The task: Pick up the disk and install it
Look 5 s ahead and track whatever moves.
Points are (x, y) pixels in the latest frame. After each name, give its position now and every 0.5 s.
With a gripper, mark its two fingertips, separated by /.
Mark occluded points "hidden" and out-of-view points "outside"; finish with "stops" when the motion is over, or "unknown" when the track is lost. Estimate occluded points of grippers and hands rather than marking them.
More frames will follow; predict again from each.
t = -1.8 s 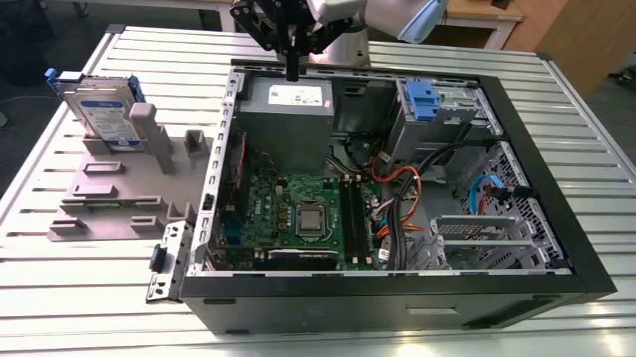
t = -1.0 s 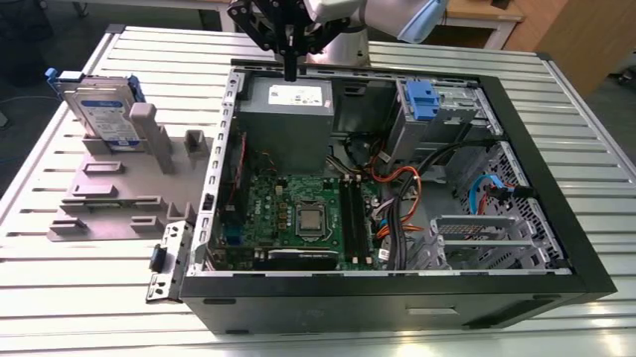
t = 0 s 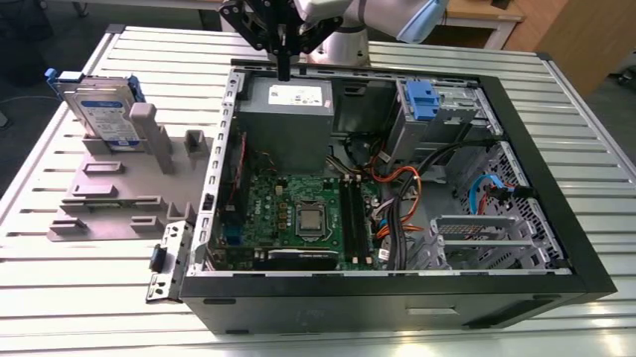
gripper: (287, 78)/(286, 78) (285, 78)/(285, 78) (283, 78)/(282, 78) (281, 78)/(280, 78) (278, 78)/(278, 78) (277, 78)/(276, 78) (275, 78)/(275, 78) (273, 78)/(273, 78) stops

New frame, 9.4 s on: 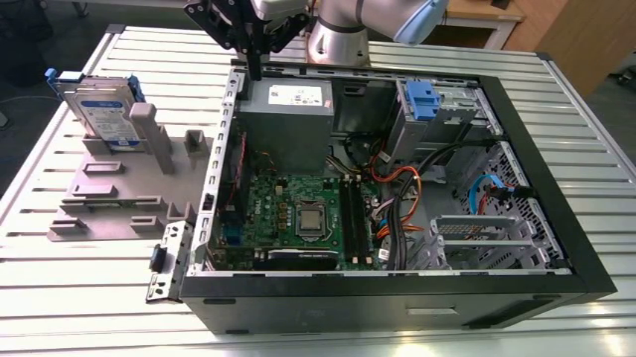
gripper: (259, 78)/(259, 78) (258, 78)/(258, 78) (257, 78)/(257, 78) (256, 78)/(256, 78) (255, 78)/(254, 78) (253, 78)/(253, 78) (251, 78)/(251, 78) (249, 78)/(249, 78) (247, 78)/(247, 78) stops

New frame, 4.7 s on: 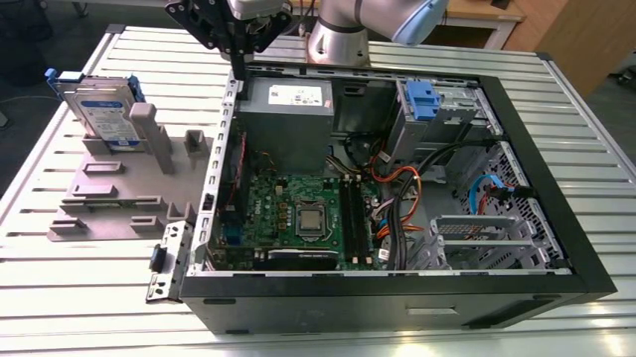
gripper: (244, 78)/(244, 78) (242, 78)/(241, 78) (239, 78)/(239, 78) (237, 78)/(237, 78) (235, 78)/(234, 78) (233, 78)/(232, 78) (230, 78)/(230, 78) (228, 78)/(228, 78) stops

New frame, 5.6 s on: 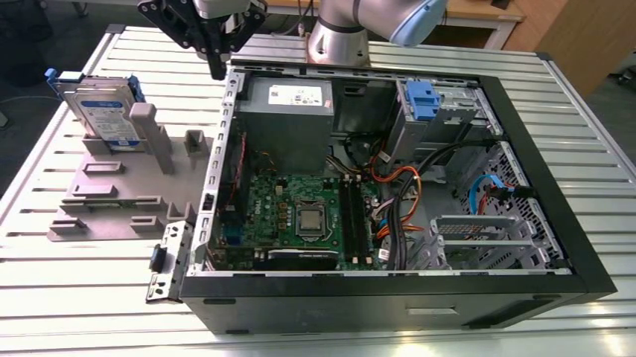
gripper: (223, 78)/(222, 78) (221, 78)/(220, 78) (219, 77)/(218, 77) (217, 77)/(216, 77) (216, 77)/(215, 77) (215, 77)/(214, 77) (214, 77)/(213, 77) stops

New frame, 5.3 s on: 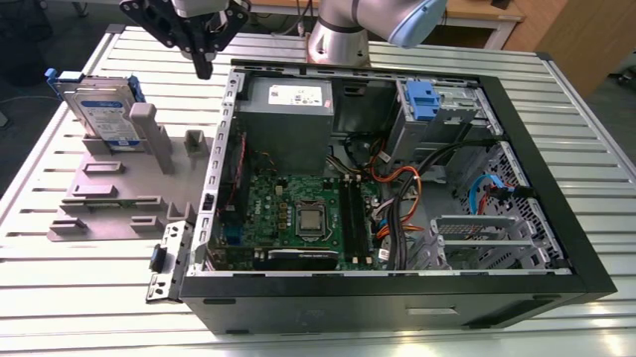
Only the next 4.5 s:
gripper: (209, 77)/(208, 77) (207, 77)/(207, 77) (206, 77)/(206, 77) (205, 77)/(205, 77) (204, 77)/(203, 77) (202, 77)/(201, 77) (200, 77)/(200, 77) (199, 77)/(198, 77) (196, 77)/(195, 77) (193, 77)/(193, 77)

